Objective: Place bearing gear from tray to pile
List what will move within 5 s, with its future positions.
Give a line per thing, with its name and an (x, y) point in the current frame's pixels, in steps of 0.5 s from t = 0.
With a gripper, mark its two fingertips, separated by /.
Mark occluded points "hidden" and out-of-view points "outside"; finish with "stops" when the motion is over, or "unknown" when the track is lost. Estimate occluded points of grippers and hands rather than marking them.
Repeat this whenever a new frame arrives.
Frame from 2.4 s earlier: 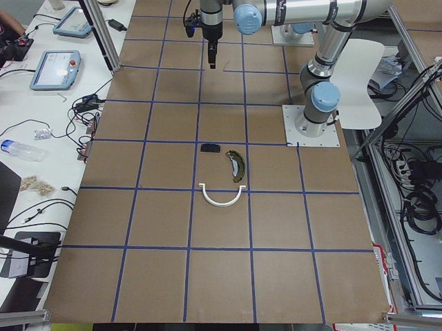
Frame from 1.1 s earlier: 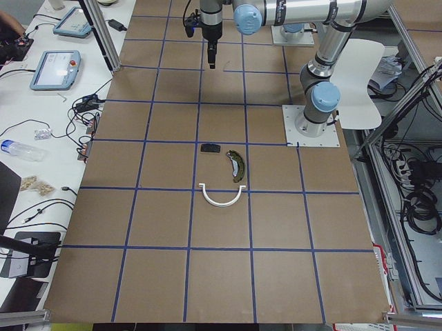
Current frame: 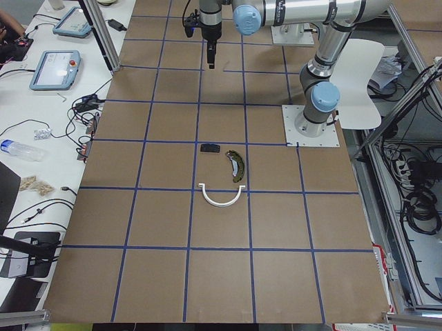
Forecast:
robot's right gripper: outside outside outside outside outside outside outside (201, 1)/outside (205, 37)/(206, 35) (218, 67)/(218, 64) (218, 72)/(218, 68)

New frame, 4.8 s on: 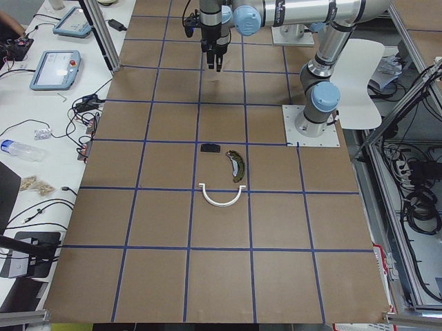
small black bearing gear: (218, 70) (218, 73) (218, 76) (218, 76) (218, 76) (218, 76) (218, 76) (215, 76) (213, 75) (207, 88) (199, 111)
robot's left gripper: (212, 69)/(213, 56) (212, 69)/(213, 55) (210, 72)/(211, 58) (207, 70)/(208, 57) (209, 71)/(210, 60) (214, 78)/(215, 68) (216, 81)/(217, 72) (218, 81)/(218, 73) (216, 79)/(217, 76) (202, 77)/(202, 74) (189, 103)/(190, 99)
robot's right gripper: (218, 71)/(219, 68) (214, 70)/(214, 62) (196, 44)/(194, 34) (195, 10)/(191, 2) outside outside outside outside outside outside outside

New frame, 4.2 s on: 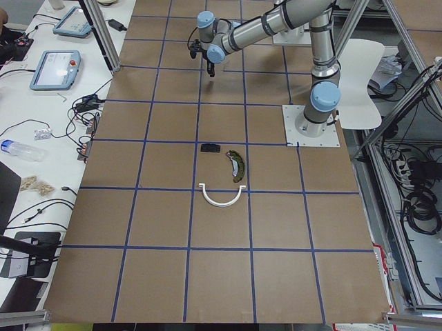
small black bearing gear: (212, 75) (204, 98) (195, 121) (196, 138) (203, 149) (210, 160) stops
robot's left gripper: (212, 77)/(213, 74) (194, 84)/(195, 81) (189, 117)/(191, 113) (201, 151)/(202, 147) (207, 159)/(208, 155) (211, 162)/(212, 158) (212, 164)/(213, 159) (212, 164)/(213, 160) (211, 166)/(213, 157) (207, 164)/(210, 147) (201, 150)/(205, 133)

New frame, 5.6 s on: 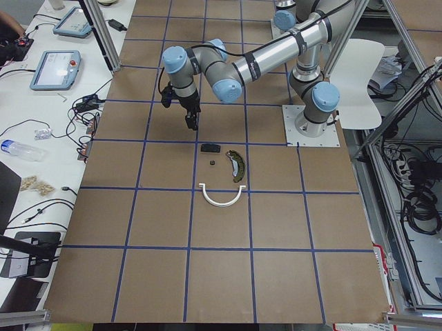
robot's left gripper: (196, 129)/(199, 113) (190, 101)/(192, 86) (195, 87)/(196, 72) (198, 84)/(198, 69) (198, 82)/(199, 67) (200, 70)/(201, 57) (205, 66)/(204, 54) (211, 74)/(209, 62) (215, 80)/(213, 69) (216, 83)/(214, 72) (215, 82)/(214, 75)
robot's right gripper: outside (200, 17)/(198, 15) (206, 48)/(205, 46) (214, 72)/(213, 69) (209, 68)/(208, 62) (202, 28)/(201, 18) outside outside outside stops

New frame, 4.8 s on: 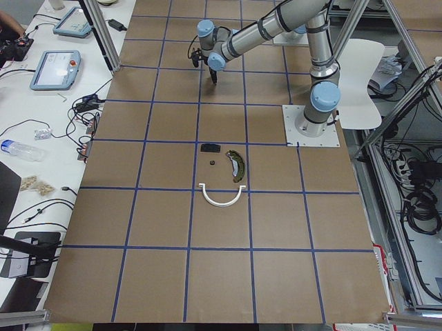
small black bearing gear: hidden hidden (208, 78) (203, 103) (197, 129) (196, 148) (201, 159) (206, 167) (208, 168) (210, 168) (211, 168)
robot's left gripper: (216, 83)/(214, 73) (215, 81)/(214, 77) (208, 78)/(208, 75) (194, 87)/(195, 83) (194, 124)/(195, 120) (201, 152)/(202, 147) (204, 162)/(205, 157) (208, 167)/(209, 163) (210, 168)/(211, 164) (211, 169)/(212, 164) (209, 173)/(212, 161)

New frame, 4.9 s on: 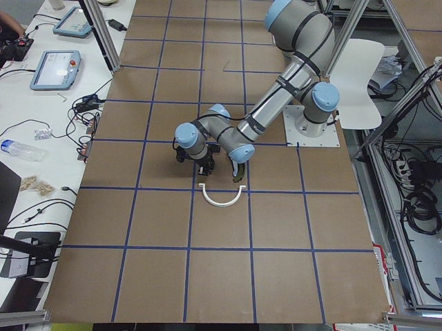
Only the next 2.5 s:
robot's left gripper: (210, 172)/(212, 162) (206, 171)/(210, 154) (191, 136)/(197, 118) (187, 88)/(191, 71) (197, 63)/(199, 48) (210, 62)/(212, 48)

